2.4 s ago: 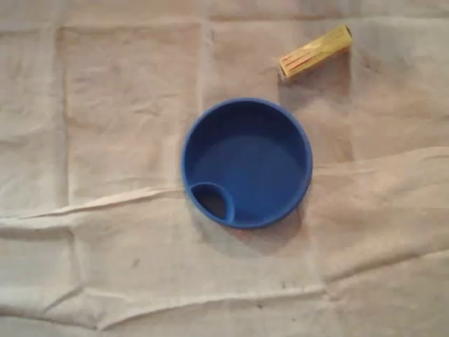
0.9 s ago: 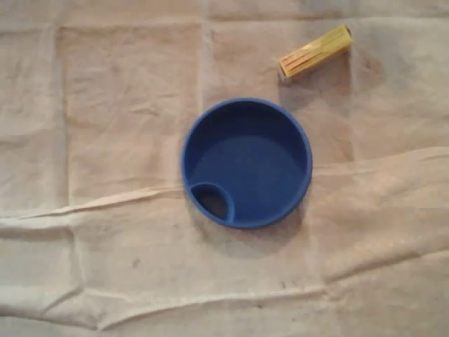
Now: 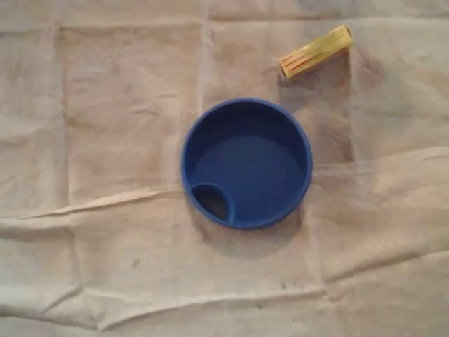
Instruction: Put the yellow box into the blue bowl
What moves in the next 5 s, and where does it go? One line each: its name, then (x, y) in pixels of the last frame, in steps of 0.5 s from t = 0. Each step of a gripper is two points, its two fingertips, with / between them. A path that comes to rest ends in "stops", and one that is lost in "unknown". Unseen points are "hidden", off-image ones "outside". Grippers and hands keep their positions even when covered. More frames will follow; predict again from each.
black robot gripper: outside (362, 25)/(341, 0) (365, 32)/(342, 2) (365, 44)/(341, 9) (361, 51)/(338, 16) (358, 51)/(336, 17) (357, 53)/(335, 19) (356, 54)/(335, 21) (353, 53)/(334, 23) (347, 50)/(333, 25) (342, 47)/(331, 26)

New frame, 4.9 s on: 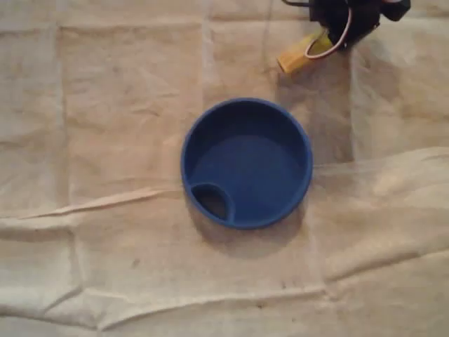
yellow box: (313, 51) (312, 47) (317, 50) (278, 90) (238, 137) (230, 161) (242, 160) (258, 153) stops
black robot gripper: (343, 48)/(332, 27) (342, 44)/(331, 24) (348, 43)/(334, 24) (312, 85)/(303, 65) (273, 135)/(269, 116) (263, 161)/(260, 141) (264, 175)/(260, 146) (269, 174)/(261, 142) (269, 146)/(264, 125) outside outside

